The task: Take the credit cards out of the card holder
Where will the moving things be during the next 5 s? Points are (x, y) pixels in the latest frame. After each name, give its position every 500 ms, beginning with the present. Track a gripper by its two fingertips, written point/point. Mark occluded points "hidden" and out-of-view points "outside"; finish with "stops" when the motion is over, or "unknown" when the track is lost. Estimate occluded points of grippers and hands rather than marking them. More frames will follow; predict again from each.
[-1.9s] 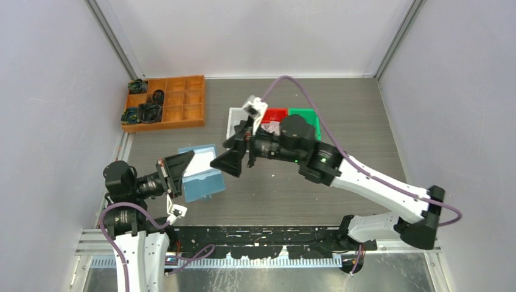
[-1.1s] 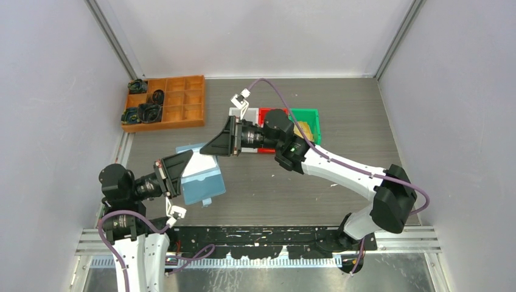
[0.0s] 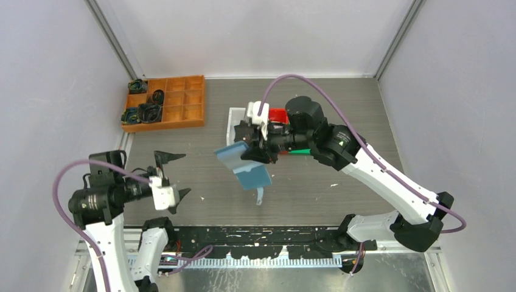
blue card holder: (244, 165) (238, 196) (231, 198) (245, 172) (244, 167) (238, 169) (238, 169) (237, 169) (236, 172) (238, 175) (236, 170)
robot's left gripper: (186, 154)/(192, 187) (198, 171)/(201, 187) (199, 170)/(201, 188) (211, 124)/(222, 138) (215, 148)/(220, 161) (221, 155)/(222, 159) (223, 157)/(223, 159) (220, 155)/(220, 157) (219, 157)/(219, 158) (221, 160)/(221, 164) (224, 168)/(224, 170)
robot's right gripper: (241, 156)/(241, 153) (231, 189)/(230, 186) (222, 192)/(221, 189) (238, 158)/(239, 156) (240, 158)/(240, 155) (233, 159)/(233, 156) (233, 160)/(233, 157) (233, 159)/(233, 156) (233, 161)/(232, 158) (233, 164)/(233, 161) (229, 159)/(229, 157)

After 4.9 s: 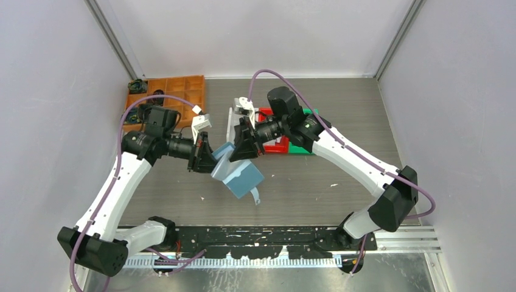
blue card holder: (237, 171) (230, 165) (229, 161) (234, 165) (239, 170) (239, 173) (238, 172) (234, 165) (232, 160) (233, 164) (226, 165)
robot's left gripper: (224, 168)/(224, 170) (217, 163)/(217, 165) (217, 160)/(217, 162) (219, 159)/(219, 170) (218, 153)/(218, 156) (219, 156)/(218, 163) (218, 163)/(218, 164) (215, 152)/(215, 153) (215, 153)/(215, 153) (218, 158)/(218, 170) (220, 165)/(220, 166)
robot's right gripper: (229, 159)/(229, 157) (230, 150)/(232, 127) (223, 150)/(225, 136) (229, 153)/(228, 151) (232, 157)/(232, 155) (232, 160)/(232, 159) (230, 164)/(229, 161) (228, 166)/(224, 149) (228, 152)/(228, 152) (225, 150)/(225, 149) (219, 160)/(219, 159)

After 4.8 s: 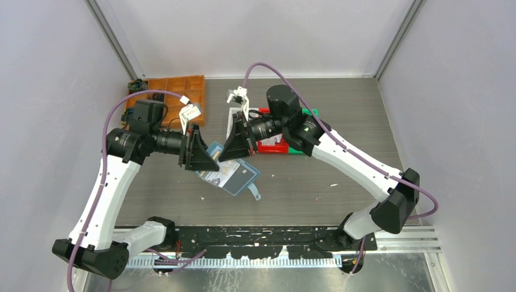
blue card holder: (228, 169) (221, 156) (217, 143) (217, 136) (216, 138) (216, 140) (217, 139) (218, 138) (218, 140) stops
silver credit card: (222, 171) (216, 157) (214, 144) (215, 138) (215, 139) (218, 142) (227, 143) (250, 138) (274, 131) stops
robot's left gripper: (219, 162)/(220, 167) (218, 165)/(219, 166) (211, 140)/(211, 140) (211, 133)/(211, 133) (210, 134)/(210, 135) (210, 137)/(209, 137) (210, 137)/(209, 137) (209, 134)/(208, 135) (207, 137)/(207, 138) stops
robot's right gripper: (219, 158)/(219, 157) (225, 151)/(228, 138) (237, 147)/(239, 141) (222, 156)/(223, 154) (221, 152)/(222, 150) (218, 146)/(218, 146) (226, 150)/(226, 150) (264, 142)/(264, 142) (278, 139)/(278, 139) (274, 130)/(274, 130) (272, 132)/(276, 132)

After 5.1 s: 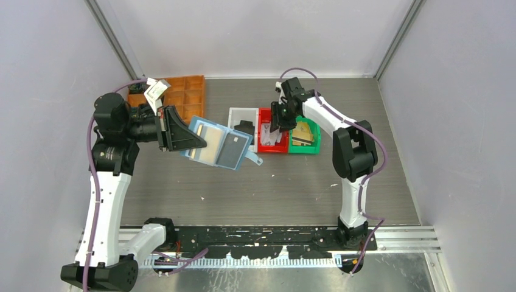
blue card holder: (217, 144) (215, 148) (216, 151) (215, 150) (215, 148) (216, 147) (217, 145) (218, 147) (219, 153) (216, 182) (221, 185)
robot's left gripper: (207, 141)/(206, 142) (206, 147)/(206, 148) (206, 150)/(206, 150) (206, 147)/(206, 147) (206, 145)/(206, 146) (207, 142)/(207, 143) (206, 141)/(206, 141) (206, 141)/(206, 142) (203, 137)/(207, 152) (217, 163)/(217, 187) (214, 179)/(215, 195)
robot's right gripper: (271, 131)/(279, 131) (258, 100)/(273, 96) (232, 141)/(235, 133) (230, 150)/(231, 149) (228, 149)/(229, 147) (242, 162)/(242, 159) (242, 157)/(242, 155) (238, 151)/(238, 149) (242, 155)/(242, 155) (231, 178)/(231, 177) (231, 182)/(231, 181)

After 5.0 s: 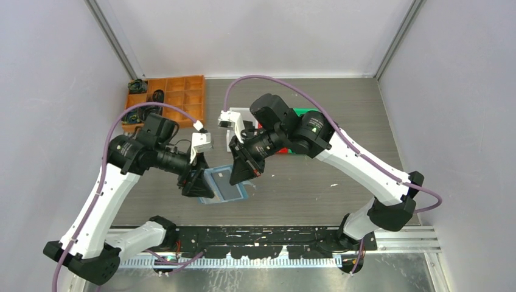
blue card holder: (221, 185) (220, 185) (217, 184) (218, 181) (218, 180) (221, 174) (222, 168) (222, 167) (222, 170) stops
robot's left gripper: (214, 179)/(215, 195) (219, 181)/(219, 192) (218, 182)/(218, 183) (219, 181)/(219, 182) (218, 181)/(218, 183) (221, 176)/(221, 178) (225, 169)/(225, 170) (225, 170)/(225, 171) (223, 173)/(223, 175) stops
robot's right gripper: (231, 182)/(231, 181) (231, 181)/(232, 181) (236, 184)/(237, 178) (234, 178)/(237, 168) (235, 177)/(238, 166) (251, 186)/(255, 164) (244, 178)/(248, 162) (242, 177)/(245, 163) (243, 167)/(245, 155) (239, 164)/(241, 154) (240, 162)/(240, 159)

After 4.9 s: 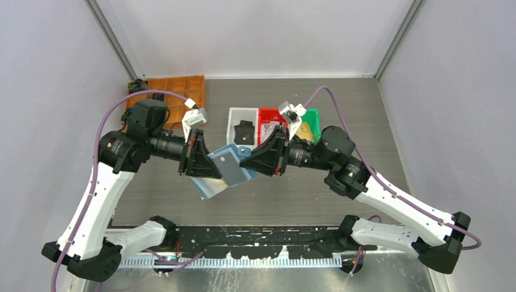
blue card holder: (222, 171) (222, 172) (220, 172) (219, 172) (216, 170) (221, 170) (227, 164) (225, 159) (223, 151) stops
robot's left gripper: (222, 173)/(222, 175) (221, 175)/(221, 176) (221, 174)/(221, 176) (220, 174)/(220, 176) (220, 172)/(219, 174) (218, 163)/(215, 186) (215, 170)/(212, 196) (222, 164)/(220, 178) (221, 164)/(220, 175) (219, 165)/(219, 170) (216, 152)/(217, 154)
robot's right gripper: (240, 162)/(240, 158) (242, 165)/(242, 162) (236, 169)/(237, 163) (237, 169)/(237, 168) (232, 176)/(232, 174) (237, 172)/(237, 171) (250, 168)/(250, 167) (239, 164)/(240, 162) (240, 159)/(240, 158) (243, 155)/(243, 154) (249, 147)/(257, 138)

